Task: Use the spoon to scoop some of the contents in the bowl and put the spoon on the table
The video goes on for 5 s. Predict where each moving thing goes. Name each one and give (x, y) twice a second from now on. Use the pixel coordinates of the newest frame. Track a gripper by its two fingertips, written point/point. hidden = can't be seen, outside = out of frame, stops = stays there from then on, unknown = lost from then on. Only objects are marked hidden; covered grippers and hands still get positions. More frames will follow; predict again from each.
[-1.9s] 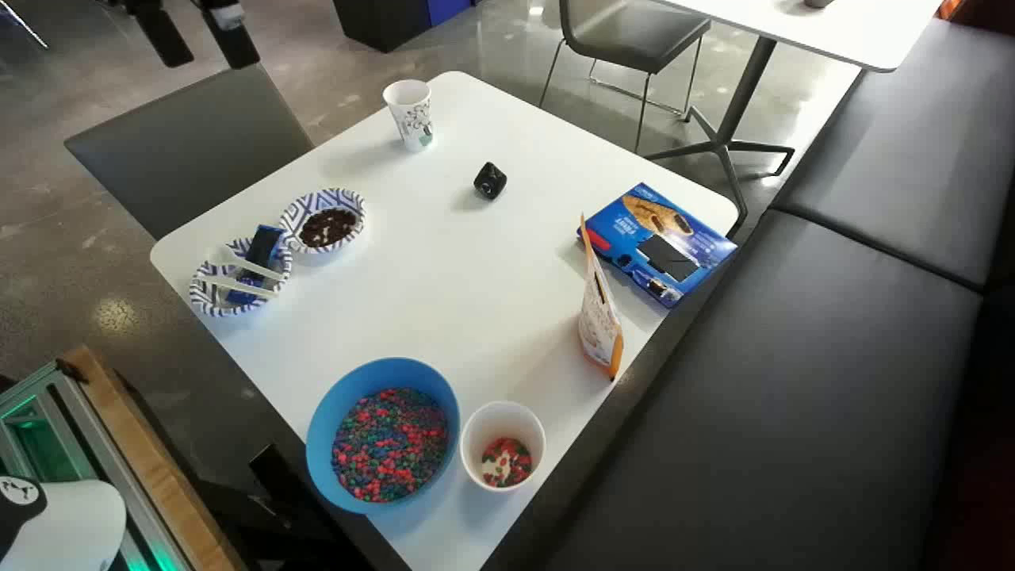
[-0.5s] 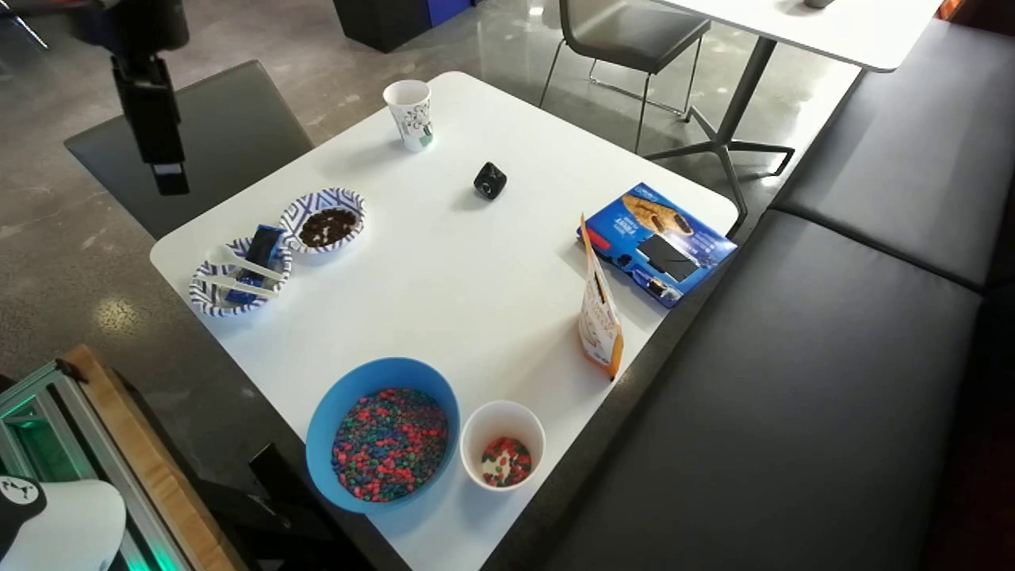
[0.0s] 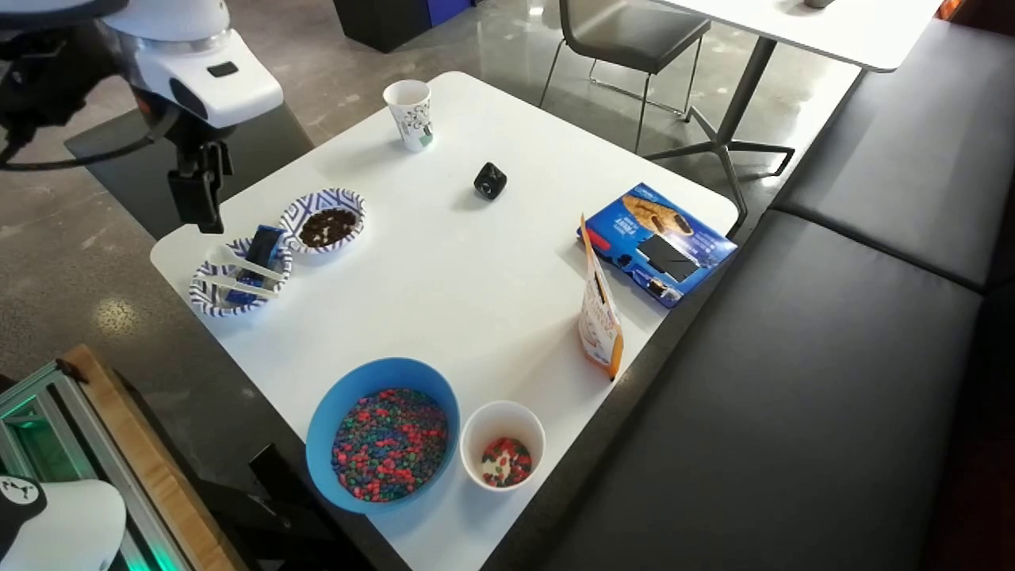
gripper: (215, 232)/(224, 178) (240, 241)/(258, 188) (236, 240)/(255, 187) (204, 259)/(228, 208) (200, 263)/(220, 221) (226, 254)/(233, 235) (234, 262)/(242, 238) (239, 264)/(246, 243) (240, 263)/(246, 241) (237, 265)/(242, 245) (231, 267)/(237, 246)

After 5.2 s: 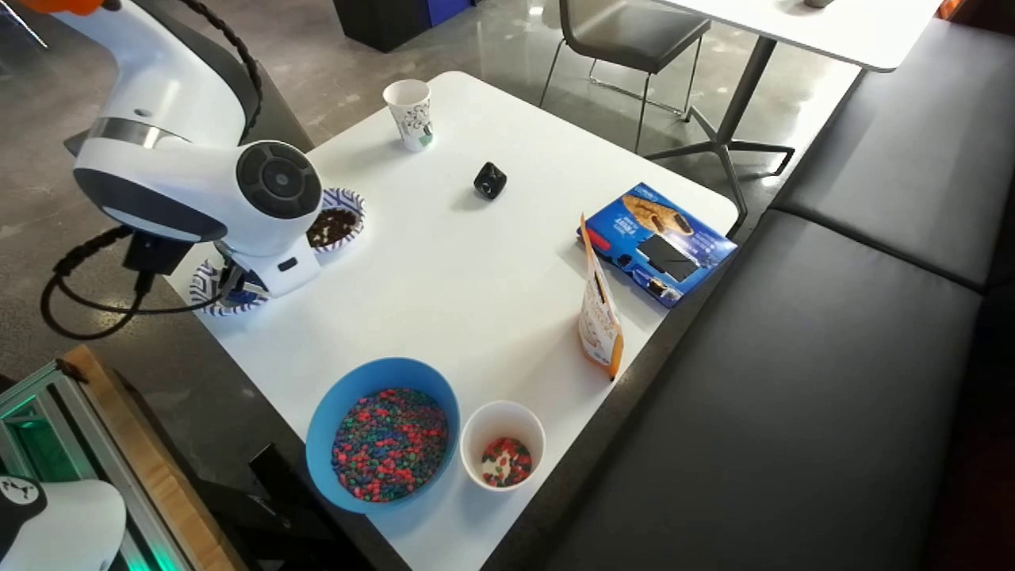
white plastic spoon: hidden hidden hidden hidden hidden hidden (292, 187) (319, 186) (345, 195) (354, 200) (360, 203)
gripper: (232, 266)/(237, 249) (233, 271)/(237, 256) (234, 276)/(238, 261) (240, 275)/(243, 263) (246, 270)/(247, 262) (235, 246)/(236, 238) (274, 203)/(274, 195) (316, 189)/(316, 182) (343, 202)/(344, 195) (356, 206)/(356, 200) (360, 210)/(360, 204)

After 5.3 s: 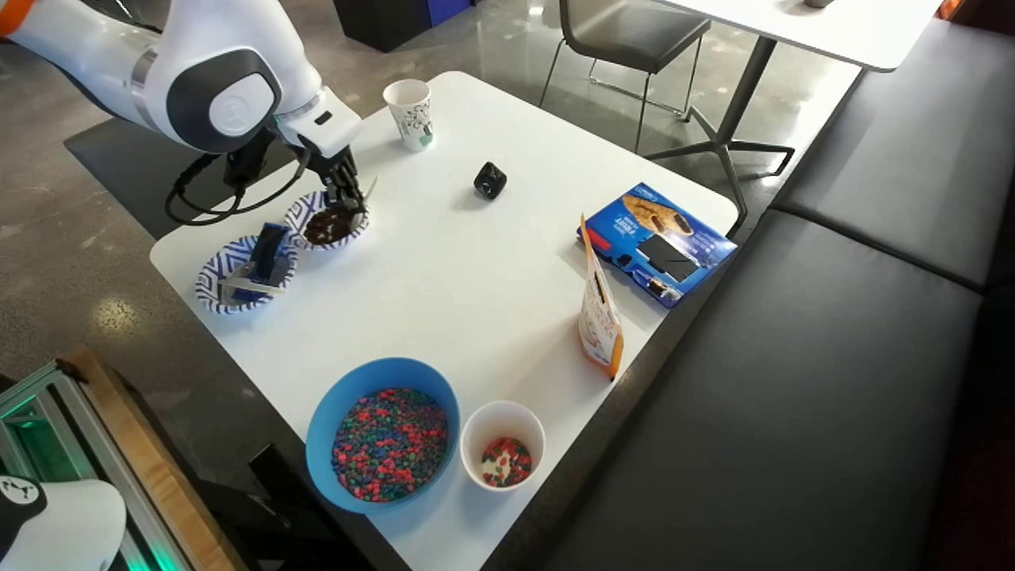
white plastic spoon: (363, 205) (367, 199) (370, 195) (358, 200) (346, 197) (341, 203) (331, 211) (322, 214) (316, 214) (307, 215) (299, 216)
patterned paper bowl with dark food: (327, 219) (330, 219) (331, 219) (324, 219) (309, 216) (309, 216) (309, 216) (307, 216) (304, 216) (298, 216) (291, 216)
gripper: (360, 210)/(360, 205) (362, 201)/(361, 195) (365, 204)/(364, 198) (355, 207)/(355, 201) (341, 205)/(341, 199) (337, 212)/(337, 205) (331, 218)/(331, 211) (319, 219)/(319, 213) (315, 223)/(316, 217) (302, 225)/(303, 219) (291, 226)/(291, 219)

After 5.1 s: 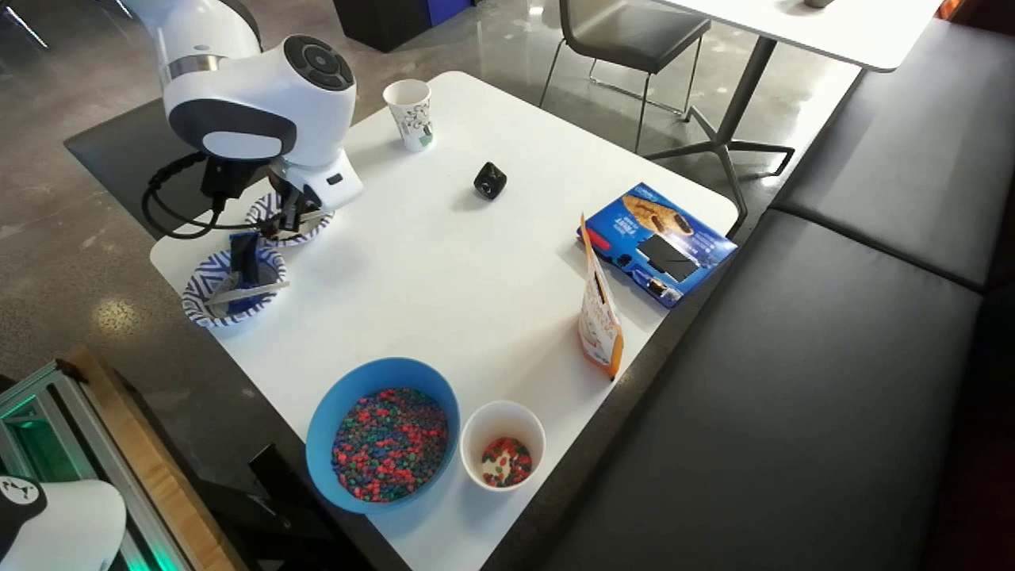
white plastic spoon: (298, 216) (291, 210) (282, 199) (271, 180) (260, 155) (262, 152) (296, 167) (315, 175) (321, 179) (323, 181) (321, 162)
gripper: (289, 225)/(290, 219) (284, 219)/(286, 213) (290, 208)/(292, 201) (267, 182)/(270, 175) (257, 160)/(261, 153) (257, 157)/(261, 150) (298, 167)/(302, 161) (316, 183)/(320, 176) (319, 184)/(323, 177) (319, 184)/(323, 177) (318, 169)/(322, 163)

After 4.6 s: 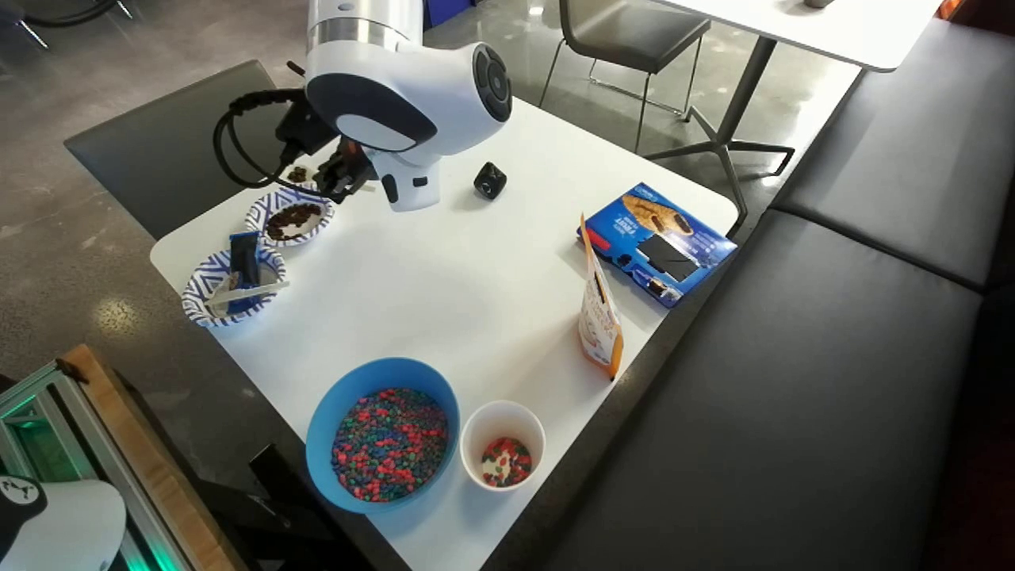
white plastic spoon: (323, 181) (321, 158) (323, 143) hidden hidden hidden hidden hidden hidden hidden (374, 160)
gripper: (319, 184)/(323, 177) (317, 163)/(321, 157) (325, 147)/(329, 142) (330, 141)/(335, 136) (349, 148)/(354, 144) (362, 153)/(367, 149) (370, 162)/(374, 158) (366, 164)/(380, 154) (352, 176)/(384, 150) (333, 194)/(362, 154) (257, 194)/(277, 144)

